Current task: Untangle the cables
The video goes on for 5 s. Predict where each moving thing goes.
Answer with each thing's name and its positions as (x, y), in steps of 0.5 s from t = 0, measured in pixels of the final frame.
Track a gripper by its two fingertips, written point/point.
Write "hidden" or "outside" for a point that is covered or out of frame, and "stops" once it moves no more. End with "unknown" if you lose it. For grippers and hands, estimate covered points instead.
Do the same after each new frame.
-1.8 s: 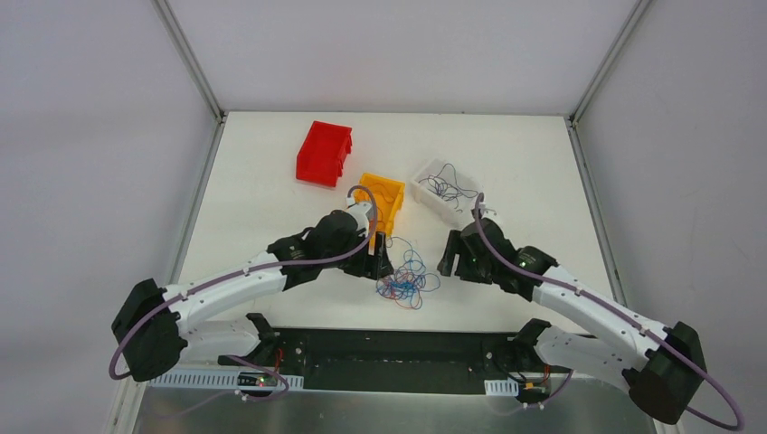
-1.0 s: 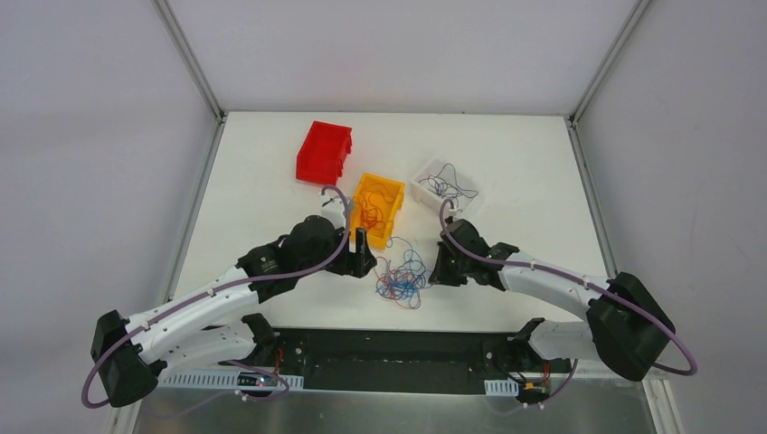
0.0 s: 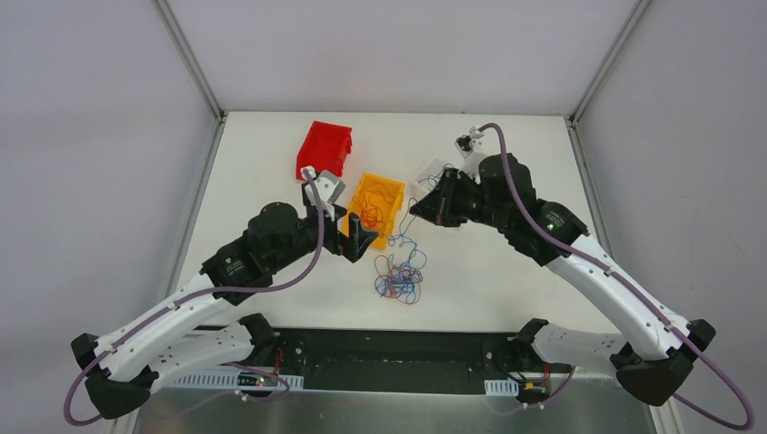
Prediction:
blue cable: (407, 235) (382, 243) (378, 250) (374, 242) hidden (316, 165) (322, 157) (327, 148) (328, 152) (325, 154) hidden
robot's left gripper: (349, 209)/(378, 231) (366, 205)/(393, 231) (390, 223)/(409, 248) (396, 235)/(396, 235) (358, 184)/(358, 184) (318, 133)/(318, 133) (315, 118)/(315, 118) (334, 117)/(334, 117) (334, 152)/(334, 152) (322, 139)/(340, 135) (315, 136)/(343, 131)
robot's right gripper: (412, 209)/(412, 209) (398, 222)/(398, 222) (395, 224)/(395, 224) (390, 223)/(398, 221) (414, 223)/(439, 220) (428, 229)/(454, 226) (432, 228)/(460, 226) (434, 224)/(462, 223) (437, 222)/(464, 221) (426, 233)/(454, 233) (424, 240)/(452, 240)

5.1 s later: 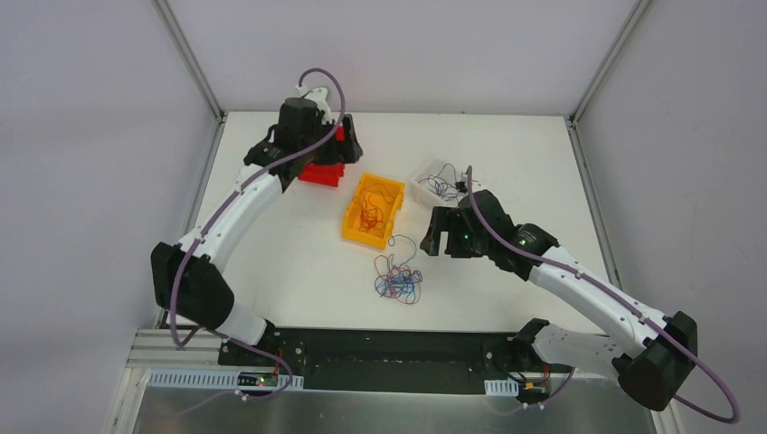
blue cable: (400, 269) (400, 269) (400, 269) (401, 269) (404, 268) (406, 262) (413, 244) (420, 231) (400, 199) (348, 149) (334, 150)
blue cable: (399, 285) (399, 285) (399, 285) (400, 286) (401, 286) (398, 282) (402, 273) (411, 269) (406, 258) (401, 264) (401, 264)
black cable: (400, 282) (400, 282) (400, 282) (401, 282) (402, 284) (399, 280) (402, 273) (413, 268) (407, 258) (403, 264) (403, 264)
orange cable: (398, 282) (398, 282) (399, 282) (401, 283) (402, 285) (399, 282) (405, 278) (418, 277) (407, 258) (401, 260) (401, 260)
robot's left gripper: (331, 152)/(362, 150) (360, 237)/(389, 244) (379, 267)/(403, 270) (394, 273)/(395, 273) (403, 266)/(403, 266) (402, 261)/(402, 261) (417, 225)/(417, 225) (423, 226)/(423, 226) (408, 186)/(408, 186) (336, 137)/(336, 137) (315, 126)/(315, 126)
robot's right gripper: (423, 245)/(450, 245) (423, 259)/(450, 260) (425, 273)/(447, 275) (419, 275)/(436, 277) (414, 274)/(431, 276) (411, 273)/(427, 274) (412, 266)/(431, 261) (410, 257)/(426, 249) (422, 265)/(434, 267) (451, 265)/(469, 272) (432, 255)/(455, 258)

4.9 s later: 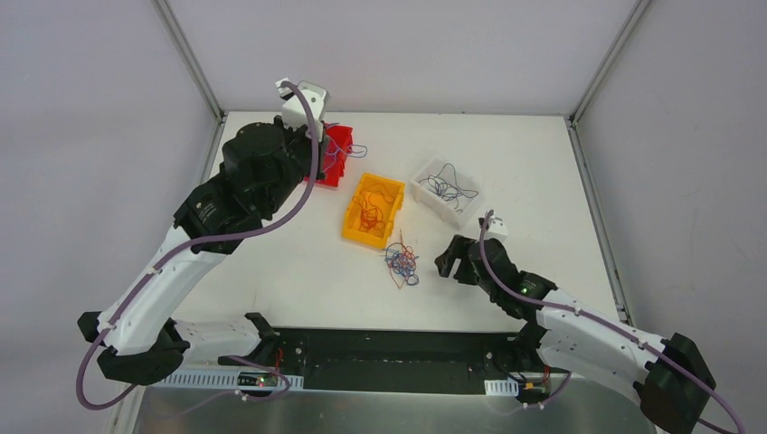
blue cable: (340, 149) (319, 152) (320, 146) (324, 140) (325, 145) (323, 150) stops
robot's left gripper: (327, 134)/(327, 134) (305, 120)/(305, 120) (314, 117)/(314, 117) (322, 116)/(322, 116) (319, 144)/(319, 144) (326, 159)/(326, 159) (320, 155)/(330, 151) (308, 130)/(337, 121) (345, 202)/(376, 206) (368, 231)/(397, 241) (378, 248)/(405, 254)
robot's right gripper: (437, 260)/(460, 264) (429, 252)/(452, 252) (431, 248)/(453, 249) (432, 247)/(455, 249) (434, 249)/(456, 251) (433, 251)/(456, 252) stops

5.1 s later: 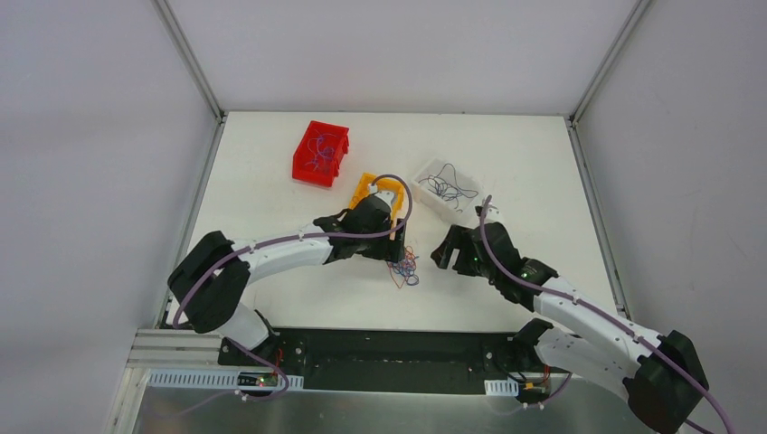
blue cable: (403, 266) (405, 269) (404, 271) (402, 270) (393, 268) (363, 270) (338, 272) (338, 273) (338, 273) (345, 271) (359, 269)
black cable: (404, 266) (407, 269) (409, 273) (420, 270) (441, 259) (422, 268) (405, 276) (400, 275) (400, 275) (417, 268) (467, 250)
orange cable: (401, 261) (399, 263) (395, 265) (388, 262) (368, 257) (345, 259) (326, 260) stops
robot's left gripper: (381, 250)/(405, 255) (395, 260)/(395, 260) (395, 262)/(395, 262) (378, 258)/(378, 258) (319, 253)/(319, 253) (279, 254)/(279, 254) (316, 252)/(316, 252) (313, 247)/(313, 247) (313, 249)/(313, 249) (309, 249)/(309, 249) (295, 253)/(295, 253)
robot's right gripper: (433, 254)/(457, 259) (418, 261)/(437, 264) (411, 272)/(417, 272) (446, 255)/(446, 255) (528, 245)/(528, 245) (545, 247)/(545, 247) (444, 256)/(471, 261) (388, 268)/(412, 258) (380, 282)/(400, 270) (416, 266)/(416, 266) (504, 243)/(504, 243)

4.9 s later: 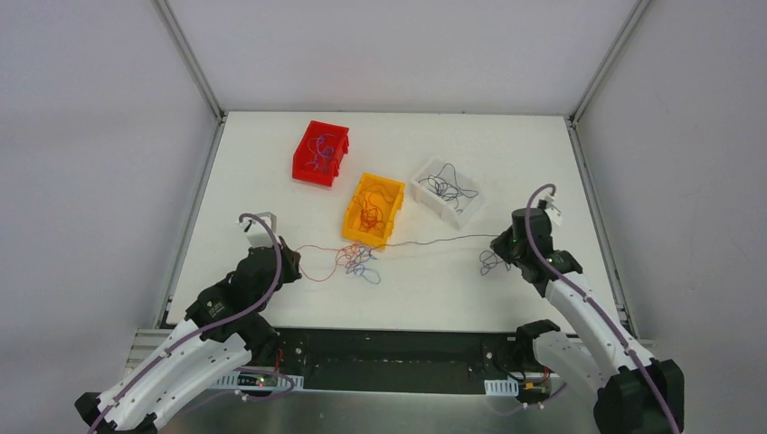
blue cable: (363, 266) (336, 284) (336, 284) (336, 284) (336, 284) (336, 284) (336, 284) (336, 284) (336, 284) (342, 287) (358, 288)
black cable: (461, 249) (501, 252) (458, 252) (452, 202) (450, 176) (452, 189) (449, 191) stops
orange cable: (334, 259) (296, 265) (304, 270) (307, 269) (308, 269) (308, 269) (308, 269) (311, 270) (317, 270) (342, 265) (364, 259)
robot's left gripper: (297, 252)/(297, 252) (279, 254)/(279, 254) (288, 252)/(288, 252) (293, 251)/(293, 251) (294, 249)/(294, 249) (294, 249)/(294, 249) (294, 249)/(294, 249) (296, 251)/(296, 251) (307, 252)/(307, 252) (343, 255)/(343, 255) (388, 238)/(388, 238)
robot's right gripper: (494, 241)/(494, 241) (510, 256)/(510, 256) (464, 240)/(464, 240) (468, 185)/(468, 185) (472, 144)/(472, 144) (460, 168)/(460, 168) (452, 181)/(452, 181) (450, 193)/(450, 193) (443, 163)/(465, 169) (442, 202)/(470, 206) (441, 209)/(467, 212)

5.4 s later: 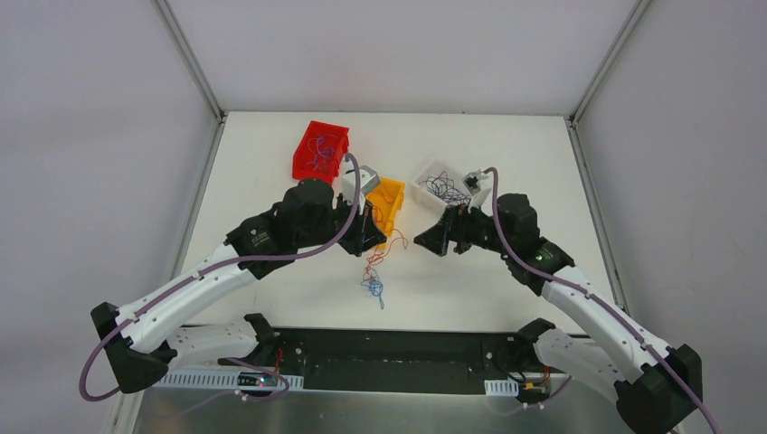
blue cable: (374, 288) (384, 291) (382, 289) (381, 272) (383, 269) (404, 239) (407, 237) (407, 238) (400, 229) (382, 220) (348, 216)
orange cable: (380, 254) (384, 258) (380, 258) (384, 254) (390, 254) (415, 217) (413, 213) (412, 215) (442, 207) (459, 200) (442, 200)
robot's left gripper: (388, 237)/(388, 237) (390, 239)/(390, 239) (389, 227)/(389, 227) (387, 217)/(387, 217) (351, 212)/(383, 217) (364, 236)/(385, 251) (382, 227)/(400, 248) (398, 237)/(402, 242) (380, 240)/(380, 240) (313, 236)/(313, 236) (255, 219)/(255, 219)
robot's right gripper: (415, 238)/(432, 231) (392, 261)/(408, 238) (367, 271)/(386, 247) (370, 249)/(374, 246) (384, 236)/(384, 236) (409, 197)/(409, 197) (398, 197)/(398, 197) (399, 195)/(399, 195) (430, 187)/(430, 187) (495, 181)/(495, 181) (480, 179)/(480, 179)

